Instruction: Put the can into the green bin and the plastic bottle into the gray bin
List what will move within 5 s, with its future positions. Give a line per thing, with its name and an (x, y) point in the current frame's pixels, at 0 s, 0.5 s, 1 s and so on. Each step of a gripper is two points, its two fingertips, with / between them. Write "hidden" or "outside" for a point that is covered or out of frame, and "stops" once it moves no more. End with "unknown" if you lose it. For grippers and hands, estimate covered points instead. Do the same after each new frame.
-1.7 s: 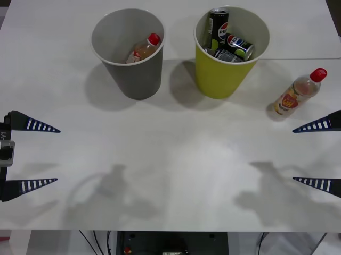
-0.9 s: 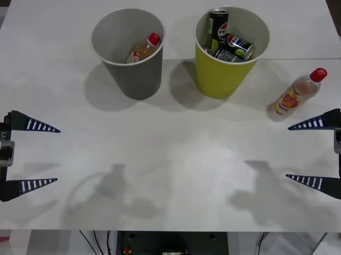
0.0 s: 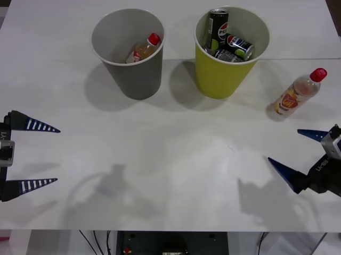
robot's right gripper: (271, 158)/(299, 133) (279, 149)/(313, 142) (283, 136)/(319, 136) (287, 128)/(324, 131) (286, 117)/(322, 120) (284, 107)/(319, 111) (282, 98)/(316, 102) (282, 93)/(317, 96) (285, 91)/(309, 93) (291, 92)/(299, 93) (285, 97)/(294, 97)

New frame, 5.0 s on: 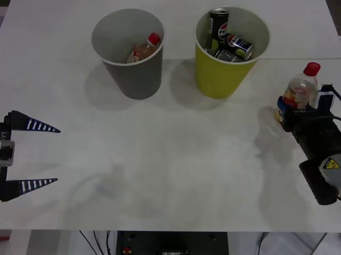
plastic bottle with red cap: (297, 95) (294, 105) (311, 106) (320, 97) (306, 67) (258, 32) (205, 18) (155, 6) (133, 10) (123, 32) (118, 42)
robot's right gripper: (285, 97)/(294, 97) (282, 109)/(289, 107) (294, 115)/(300, 112) (308, 107)/(314, 105) (289, 79)/(295, 74) (243, 43)/(249, 36) (185, 14)/(191, 8) (138, 3)/outside (119, 7)/(125, 1) (104, 16)/outside (140, 7)/outside

